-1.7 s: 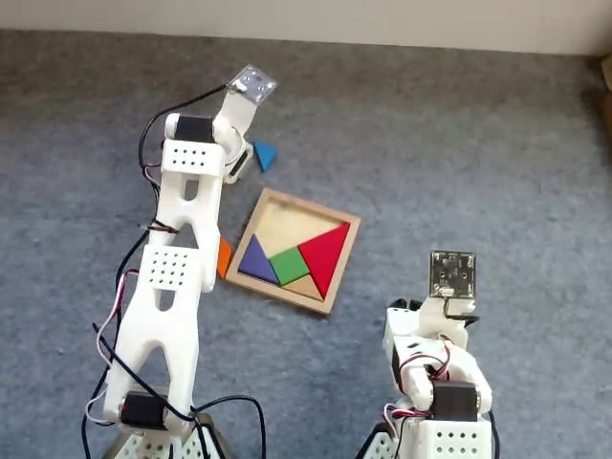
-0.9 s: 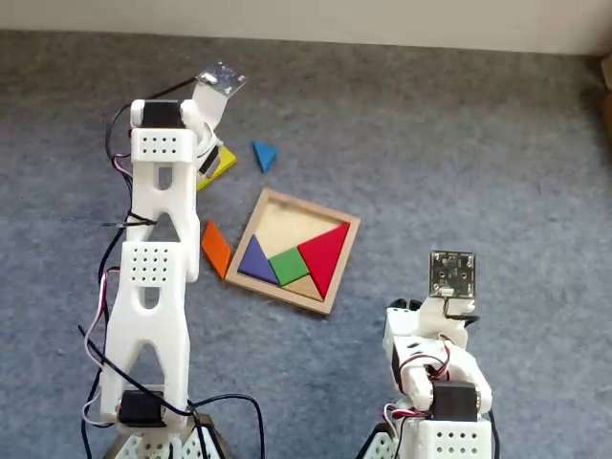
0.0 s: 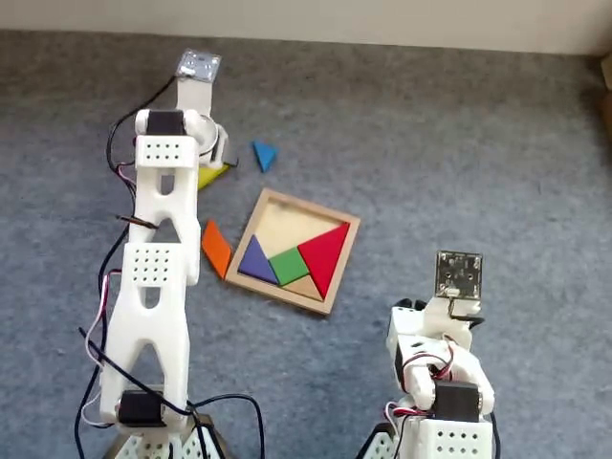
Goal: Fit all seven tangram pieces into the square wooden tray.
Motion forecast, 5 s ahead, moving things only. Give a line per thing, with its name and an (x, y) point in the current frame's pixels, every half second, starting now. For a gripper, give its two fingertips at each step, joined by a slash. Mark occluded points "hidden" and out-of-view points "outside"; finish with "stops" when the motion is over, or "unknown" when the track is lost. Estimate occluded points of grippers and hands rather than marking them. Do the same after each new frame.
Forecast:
large yellow triangle: (205, 163) (213, 160) (218, 158) hidden (224, 161) (205, 184) (195, 198) (195, 198) (190, 205) (212, 200) (218, 189)
left gripper: (189, 161)/(236, 165) (198, 160)/(228, 170) (216, 159)/(236, 172) (225, 155)/(245, 163) (211, 153)/(232, 163) (194, 155)/(214, 170) (176, 166)/(205, 184) (172, 179)/(208, 199) (175, 187)/(217, 208) (200, 194)/(229, 216) (209, 181)/(232, 200)

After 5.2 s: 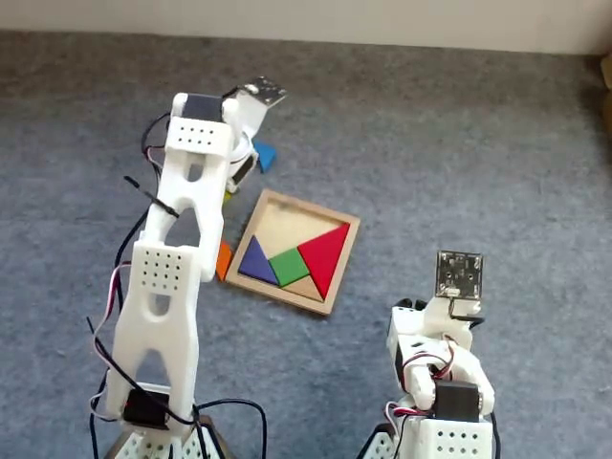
large yellow triangle: (220, 185) (231, 178) (264, 180) (283, 199) (288, 215) (290, 223) (291, 220) (292, 219) (292, 219) (302, 222) (306, 224)
left gripper: (212, 176)/(233, 193) (224, 170)/(244, 186) (260, 170)/(280, 189) (282, 191)/(295, 216) (285, 204)/(284, 229) (288, 210)/(285, 237) (283, 194)/(286, 222) (265, 154)/(276, 173) (272, 178)/(283, 193) (320, 203)/(331, 218) (287, 172)/(300, 187)

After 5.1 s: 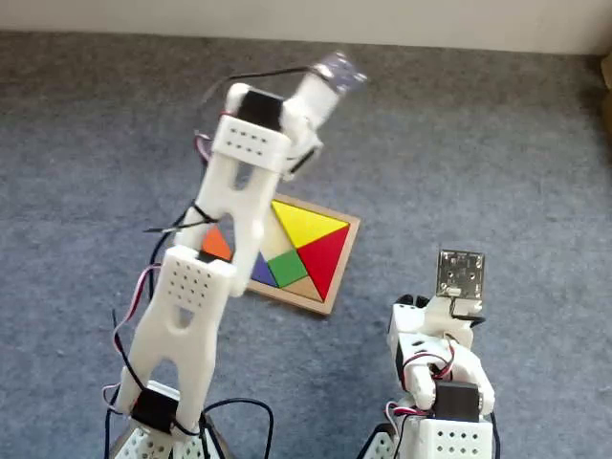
small light blue triangle: hidden (264, 155) hidden hidden hidden hidden (258, 191) (265, 223) (267, 229) (271, 231) (276, 240)
left gripper: (276, 163)/(290, 178) (242, 156)/(284, 166) (245, 158)/(290, 165) (237, 158)/(266, 168) (233, 160)/(250, 171) (246, 166)/(264, 178) (255, 186)/(275, 200) (262, 220)/(280, 236) (268, 223)/(282, 243) (266, 224)/(292, 235) (262, 227)/(309, 229)

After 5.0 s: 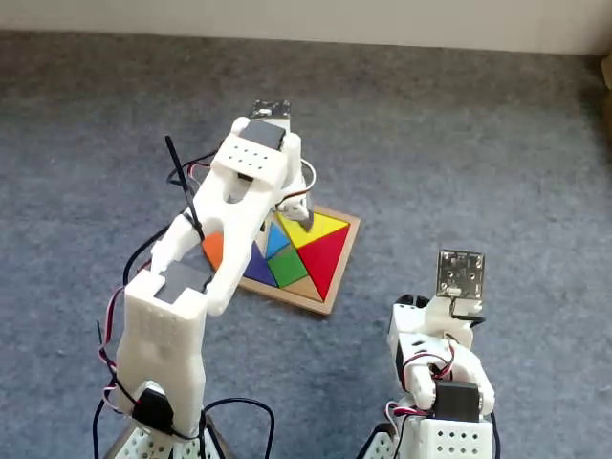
left gripper: (262, 227)/(309, 229) (243, 212)/(284, 217) (226, 209)/(262, 217) (210, 226)/(246, 236) (196, 241)/(232, 252) (192, 244)/(226, 256) (190, 237)/(218, 248) (192, 244)/(224, 257) (188, 245)/(226, 260) (177, 239)/(223, 252) (194, 240)/(220, 256)

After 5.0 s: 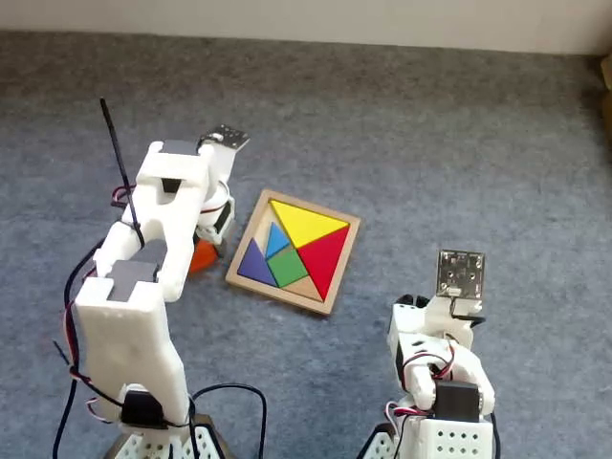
orange parallelogram: (206, 250) (208, 257) (208, 259) (208, 259) (208, 259) (208, 259) (208, 259) (207, 259) (206, 259) (201, 263) (199, 262)
left gripper: (194, 240)/(220, 256) (194, 238)/(230, 258) (186, 247)/(221, 265) (188, 247)/(221, 265) (180, 248)/(219, 266) (176, 252)/(217, 270) (174, 249)/(216, 266) (171, 244)/(214, 259) (168, 238)/(211, 253) (178, 247)/(213, 262) (187, 249)/(216, 263)

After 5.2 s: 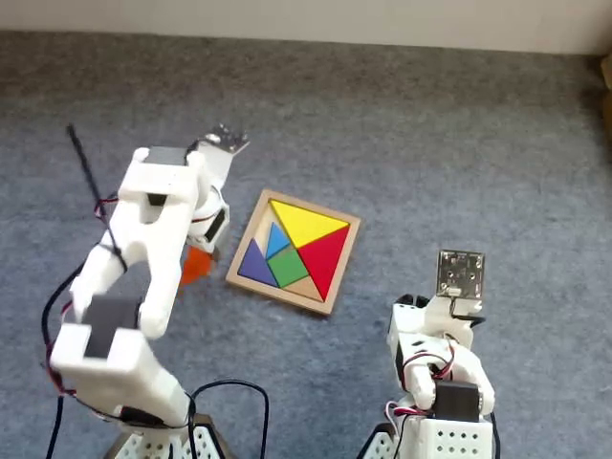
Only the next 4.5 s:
orange parallelogram: (199, 260) (203, 263) (205, 264) (205, 267) (212, 256) (224, 244) (245, 239) (258, 237) (267, 234) (267, 231)
left gripper: (187, 245)/(216, 259) (175, 250)/(209, 263) (182, 249)/(211, 264) (191, 257)/(221, 275) (202, 250)/(228, 266) (216, 239)/(238, 252) (238, 233)/(262, 246) (247, 229)/(270, 240) (254, 226)/(276, 237) (246, 227)/(267, 238)

